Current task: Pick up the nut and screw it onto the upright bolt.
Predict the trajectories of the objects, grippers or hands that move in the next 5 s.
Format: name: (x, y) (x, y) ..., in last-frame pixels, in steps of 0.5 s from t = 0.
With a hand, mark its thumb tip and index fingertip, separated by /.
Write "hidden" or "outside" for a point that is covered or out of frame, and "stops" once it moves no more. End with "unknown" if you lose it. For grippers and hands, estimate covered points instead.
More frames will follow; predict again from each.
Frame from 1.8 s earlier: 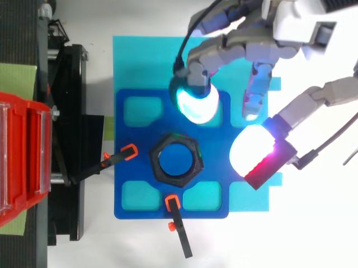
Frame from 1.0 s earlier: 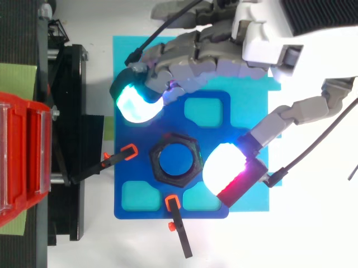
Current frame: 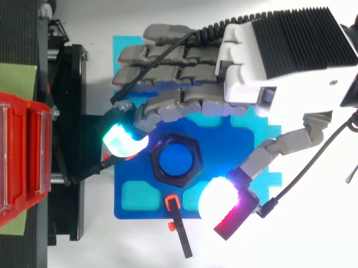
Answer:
robot hand with glowing fingertips: (210, 216)/(120, 148) (209, 223)/(125, 157) (209, 225)/(127, 159) (208, 229)/(129, 163) (207, 233)/(130, 166) (202, 229)/(128, 165) (205, 213)/(140, 150) (210, 194)/(157, 131) (213, 168)/(184, 121) (210, 160)/(151, 97) (204, 184)/(118, 122)

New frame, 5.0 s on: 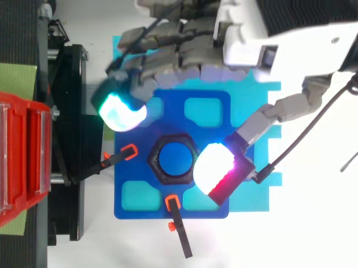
robot hand with glowing fingertips: (204, 184)/(118, 122) (205, 196)/(124, 138) (209, 191)/(140, 136) (210, 180)/(157, 130) (211, 169)/(175, 123) (210, 154)/(190, 112) (205, 155)/(133, 89) (202, 192)/(124, 132) (202, 199)/(125, 141) (201, 195)/(128, 139) (201, 202)/(136, 149)

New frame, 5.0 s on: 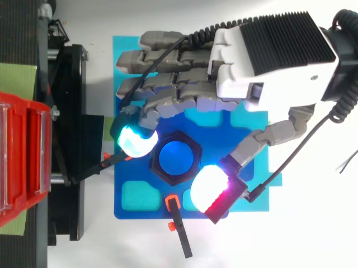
robot hand with glowing fingertips: (201, 202)/(136, 149) (202, 200)/(142, 146) (207, 169)/(172, 123) (209, 150)/(192, 111) (204, 151)/(148, 94) (201, 175)/(131, 115) (202, 184)/(130, 131) (206, 184)/(140, 133) (205, 182)/(147, 131) (203, 181)/(154, 128) (202, 179)/(161, 126)

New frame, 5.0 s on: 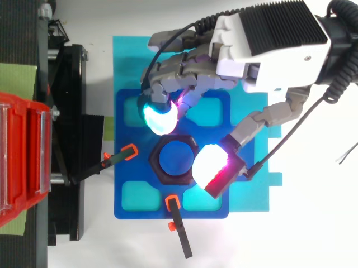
robot hand with glowing fingertips: (202, 179)/(161, 126) (202, 174)/(149, 118) (201, 169)/(137, 109) (201, 173)/(131, 111) (202, 190)/(132, 128) (203, 195)/(144, 137) (203, 180)/(160, 129) (203, 165)/(172, 121) (204, 154)/(178, 115) (201, 150)/(158, 103) (199, 175)/(136, 116)

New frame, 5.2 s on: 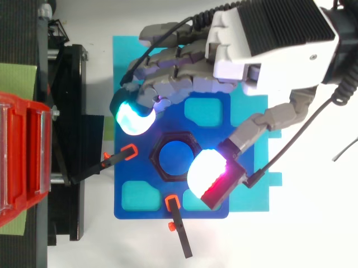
robot hand with glowing fingertips: (198, 188)/(133, 126) (197, 199)/(127, 135) (197, 203)/(127, 144) (197, 203)/(129, 150) (197, 201)/(135, 149) (200, 191)/(147, 138) (199, 177)/(167, 129) (199, 165)/(171, 119) (197, 160)/(153, 109) (194, 166)/(136, 112) (194, 174)/(134, 126)

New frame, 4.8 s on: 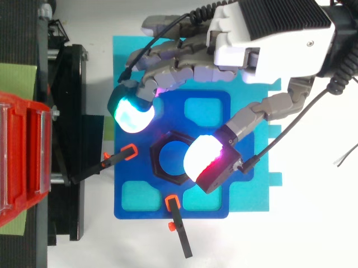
robot hand with glowing fingertips: (194, 172)/(131, 124) (195, 179)/(138, 129) (195, 187)/(144, 133) (196, 188)/(152, 134) (198, 182)/(164, 129) (203, 179)/(178, 128) (205, 174)/(176, 126) (206, 163)/(153, 110) (204, 180)/(135, 125) (201, 199)/(128, 143) (200, 205)/(127, 149)

